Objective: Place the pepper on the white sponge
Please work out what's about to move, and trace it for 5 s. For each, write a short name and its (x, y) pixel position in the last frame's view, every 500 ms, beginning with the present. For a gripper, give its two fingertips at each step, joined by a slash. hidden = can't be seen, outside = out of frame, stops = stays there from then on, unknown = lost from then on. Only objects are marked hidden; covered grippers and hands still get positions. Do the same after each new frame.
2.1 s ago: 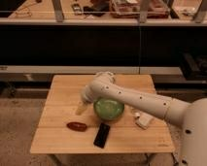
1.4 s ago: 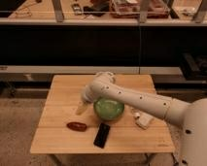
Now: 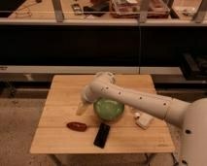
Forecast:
robot's right gripper: (81, 93)/(78, 113) (79, 97)/(77, 118) (76, 103)/(73, 124) (76, 106)/(74, 127) (77, 109)/(74, 130) (76, 110)/(74, 131) (76, 111)/(73, 132) (75, 111)/(73, 132) (77, 112)/(74, 133) (78, 113)/(75, 134) (77, 114)/(75, 135)

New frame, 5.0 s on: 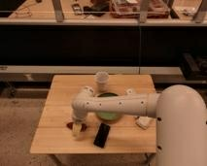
dark red pepper: (77, 127) (77, 127) (77, 126) (78, 126) (81, 122) (94, 117) (108, 111) (122, 108) (137, 105) (142, 104) (141, 107)
robot's right gripper: (77, 114)/(75, 135) (76, 114)/(74, 135) (76, 117)/(74, 133) (76, 122)/(75, 127) (79, 122)/(79, 123) (89, 115)/(89, 116) (106, 110)/(106, 111) (134, 103)/(133, 104) (141, 102)/(140, 103) (140, 103)/(140, 104) (139, 104)/(138, 104)

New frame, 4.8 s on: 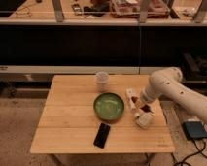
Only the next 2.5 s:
dark red pepper: (141, 104) (142, 110) (143, 117) (144, 119) (147, 117) (148, 118)
robot's right gripper: (139, 103)/(138, 104) (140, 107)/(139, 107) (142, 115)/(140, 116) (141, 116)/(139, 116) (150, 113)/(138, 115) (156, 114)/(135, 117)

